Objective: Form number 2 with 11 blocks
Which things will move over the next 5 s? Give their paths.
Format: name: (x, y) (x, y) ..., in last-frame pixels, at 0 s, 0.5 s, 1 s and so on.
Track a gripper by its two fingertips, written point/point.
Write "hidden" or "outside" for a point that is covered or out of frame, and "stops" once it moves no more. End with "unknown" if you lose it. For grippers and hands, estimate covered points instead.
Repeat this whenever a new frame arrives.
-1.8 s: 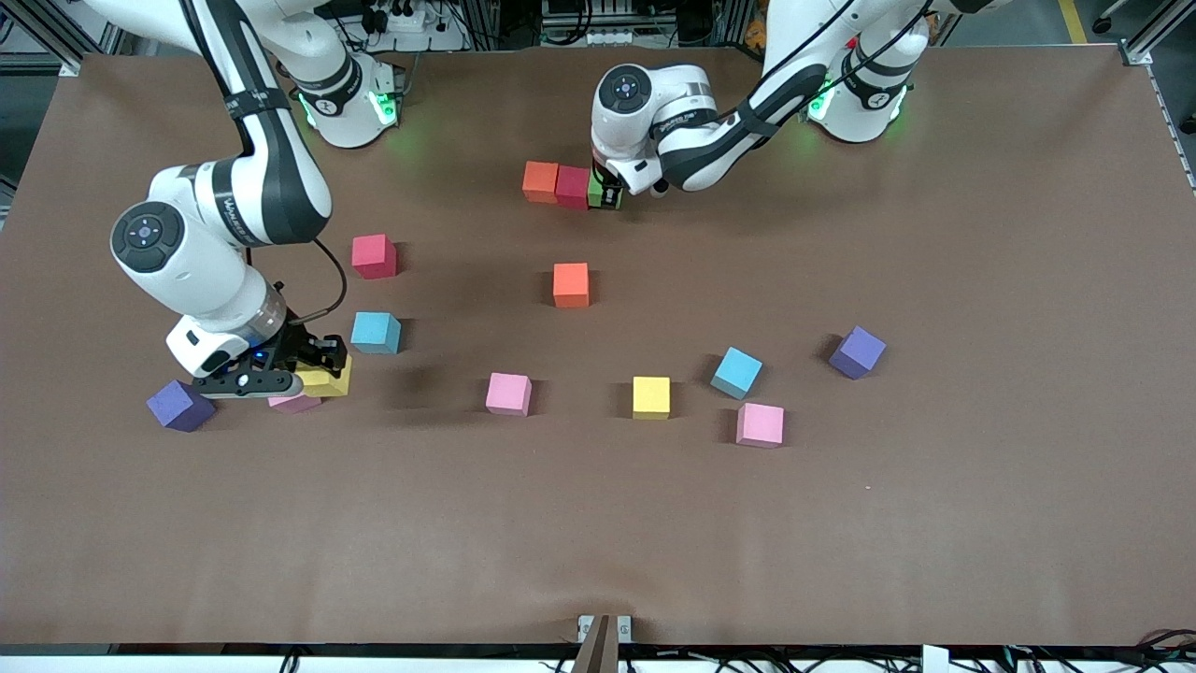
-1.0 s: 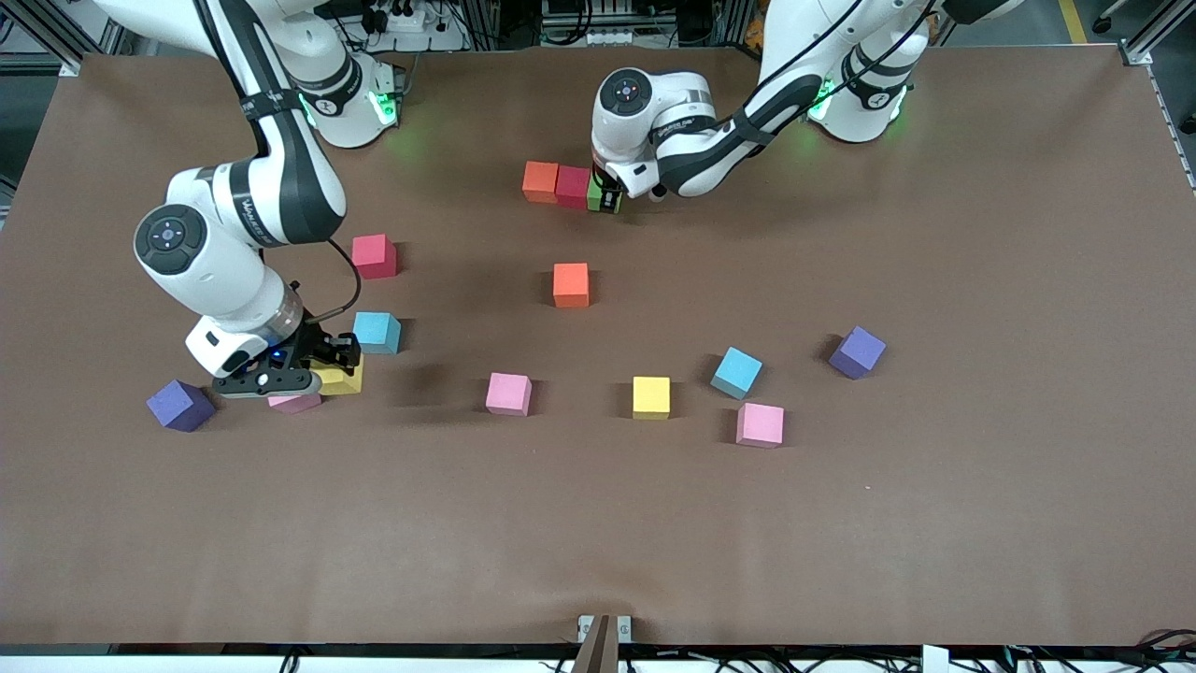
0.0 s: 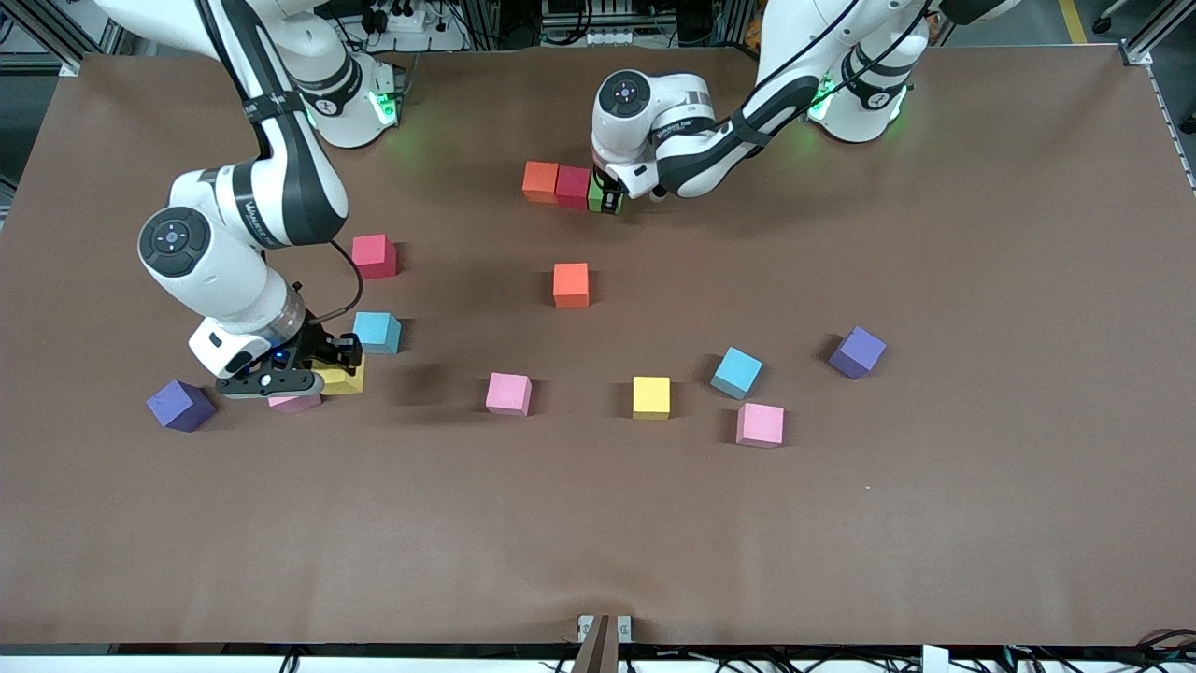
yellow block: (340, 374) (340, 374) (340, 374) (340, 374) (359, 366) (419, 321) (508, 246) (572, 222) (587, 230) (592, 231) (598, 231)
robot's left gripper: (610, 206)/(614, 180) (611, 213)/(617, 176) (617, 221)/(623, 180) (621, 215)/(628, 172) (636, 256)/(644, 211) (698, 349)/(711, 301) (730, 392)/(752, 347) (725, 388)/(753, 347) (740, 393)/(764, 350) (733, 395)/(755, 353) (734, 391)/(752, 356)
robot's right gripper: (320, 373)/(351, 371) (320, 373)/(351, 371) (320, 373)/(351, 371) (320, 373)/(351, 371) (324, 372)/(355, 370) (397, 325)/(427, 323) (501, 233)/(529, 231) (559, 220)/(586, 218) (573, 229)/(600, 227) (580, 232)/(606, 229) (585, 231)/(611, 228)

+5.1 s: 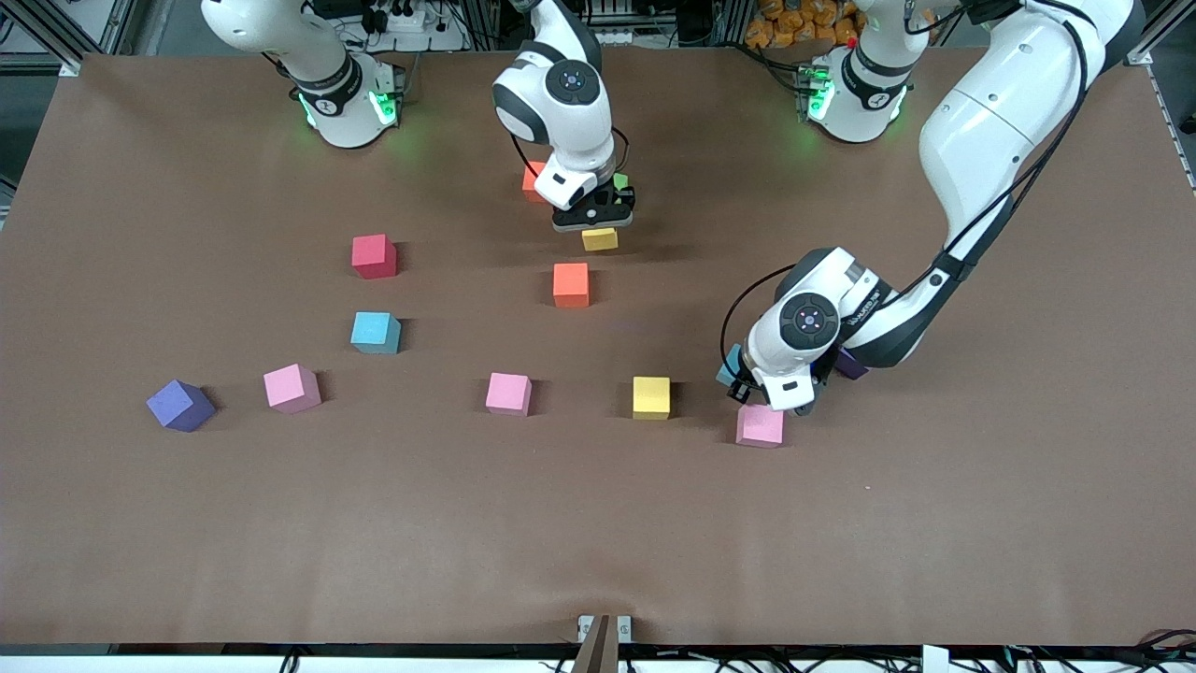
robot's left gripper: (737, 388)/(751, 361) (736, 389)/(750, 363) (731, 390)/(750, 368) (721, 385)/(742, 366) stops

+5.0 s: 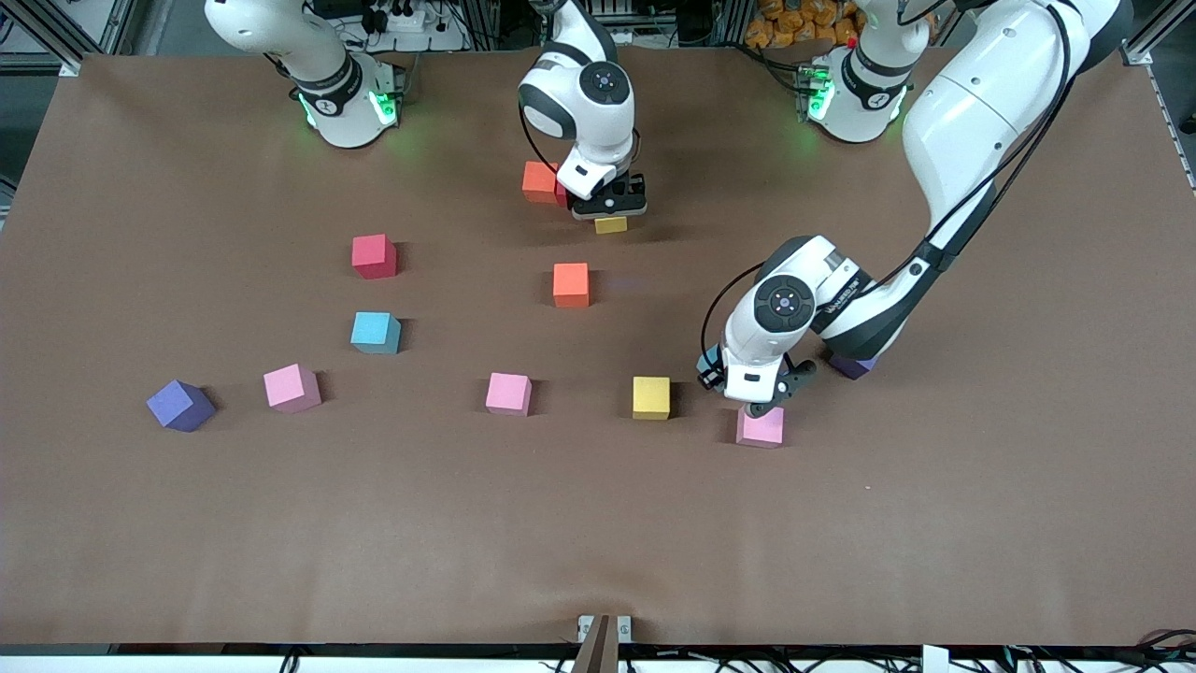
robot's left gripper: (713, 382)/(736, 363) (713, 382)/(736, 364) (713, 382)/(736, 364) (716, 382)/(741, 365) (688, 359)/(715, 345) (621, 304)/(650, 295) (603, 266)/(631, 262) (598, 252)/(625, 249) (596, 247)/(624, 244) (596, 248)/(625, 245) (586, 258)/(631, 253)
robot's right gripper: (585, 215)/(624, 211) (581, 214)/(626, 210) (580, 213)/(624, 209) (581, 208)/(626, 204) (572, 206)/(619, 203) (497, 227)/(551, 229) (359, 252)/(413, 267) (280, 325)/(335, 337) (316, 356)/(368, 364) (360, 352)/(412, 356) (365, 350)/(417, 354)

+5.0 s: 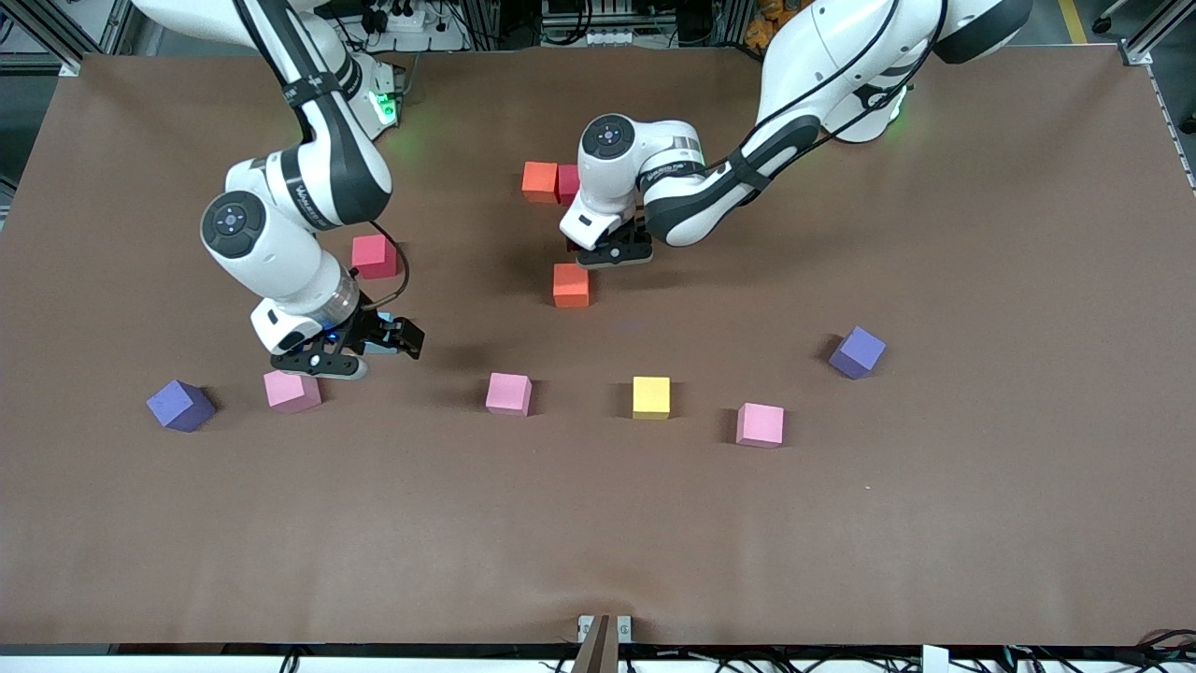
orange block: (572, 284) (572, 286) (573, 288) (574, 290) (574, 291) (573, 292) (570, 293) (563, 291) (549, 284) (534, 276) (523, 255)
robot's left gripper: (586, 256)/(631, 251) (595, 295)/(643, 282) (661, 359)/(711, 341) (747, 404)/(797, 379) (806, 405)/(859, 380) (820, 373)/(879, 357) (851, 344)/(916, 343) (821, 368)/(881, 369) (792, 384)/(848, 385) (788, 397)/(843, 393) (783, 401)/(837, 397)
robot's right gripper: (363, 350)/(415, 354) (378, 346)/(430, 348) (419, 338)/(470, 339) (495, 305)/(541, 317) (534, 295)/(578, 309) (539, 294)/(584, 307) (547, 291)/(591, 303) (555, 294)/(584, 302) (553, 296)/(581, 300) (517, 284)/(544, 270) (512, 269)/(525, 243)

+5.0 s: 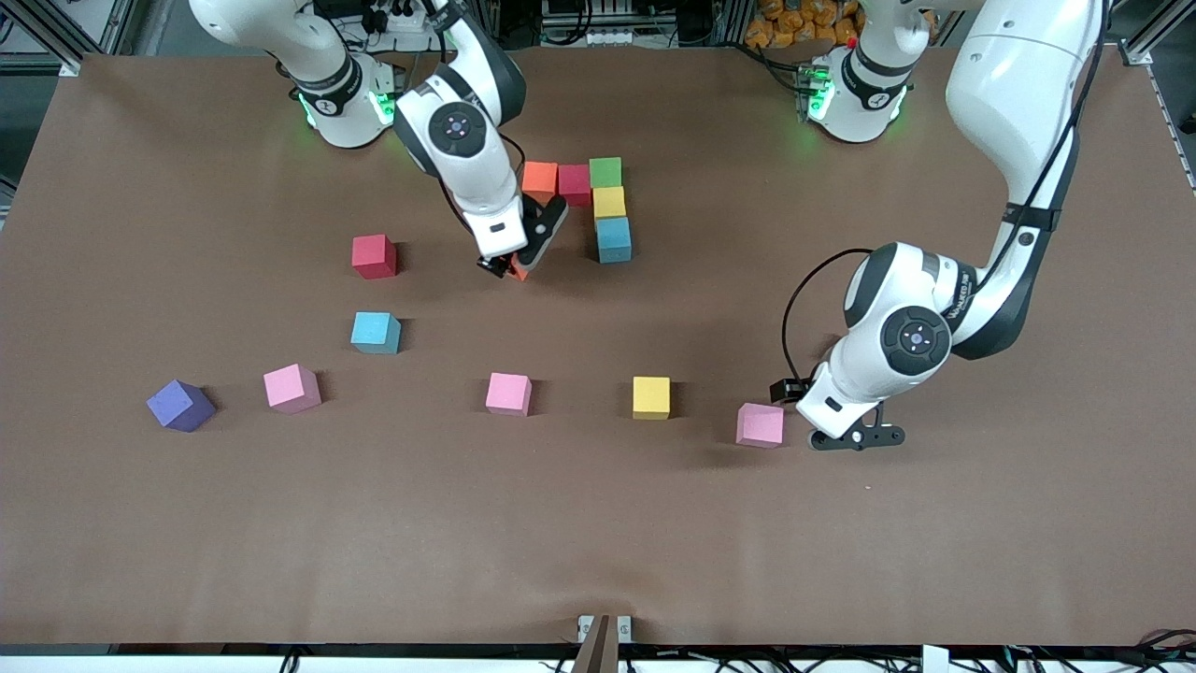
orange block: (521, 256) (540, 245) (557, 239) (568, 240) (571, 243) (574, 243) stops
robot's left gripper: (784, 401)/(837, 397) (786, 404)/(839, 398) (800, 412)/(853, 404) (825, 419)/(880, 410) (829, 419)/(884, 411) (822, 420)/(877, 413) stops
robot's right gripper: (511, 270)/(526, 245) (538, 258)/(542, 232) (567, 248)/(568, 223) (573, 252)/(573, 227) (576, 256)/(577, 232) (579, 256)/(579, 231) stops

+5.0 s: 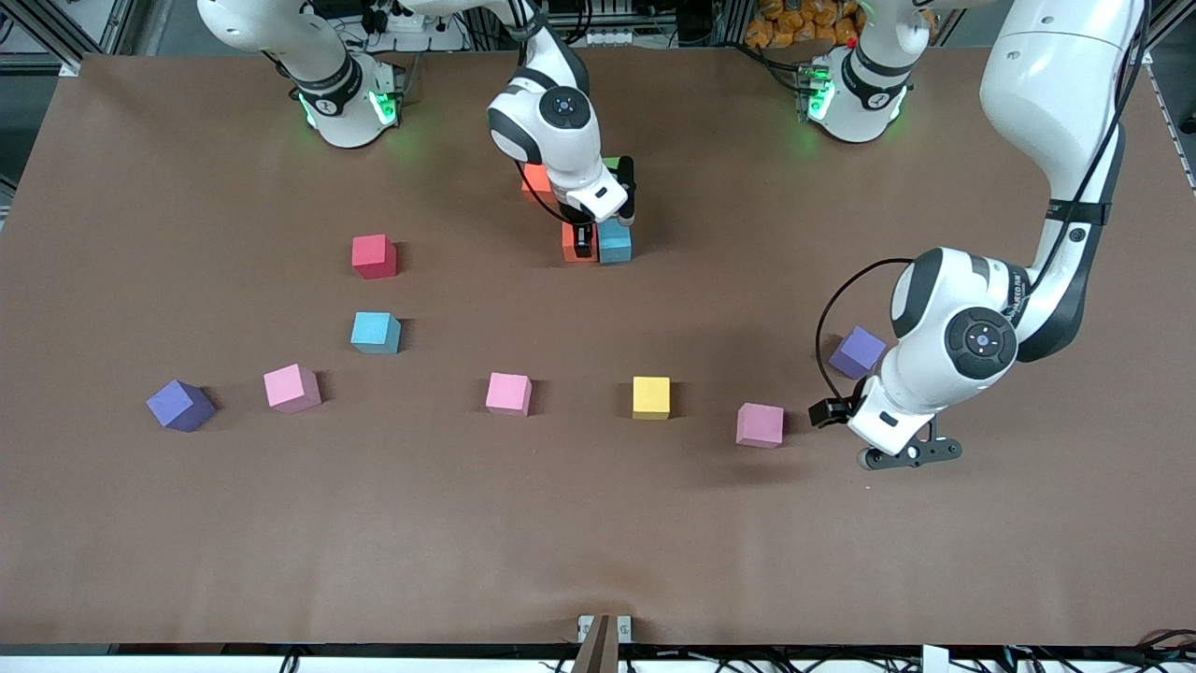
robot's left gripper: (822, 424)/(876, 417) (821, 424)/(875, 416) (817, 431)/(871, 424) (799, 429)/(851, 423) (796, 442)/(848, 436) (776, 431)/(828, 427) stops
robot's right gripper: (586, 255)/(586, 229) (585, 260)/(586, 221) (584, 263)/(587, 224) (578, 261)/(581, 221) (560, 249)/(566, 207) (506, 292)/(530, 250) (467, 331)/(519, 320) (467, 384)/(518, 388) (472, 394)/(522, 399) stops

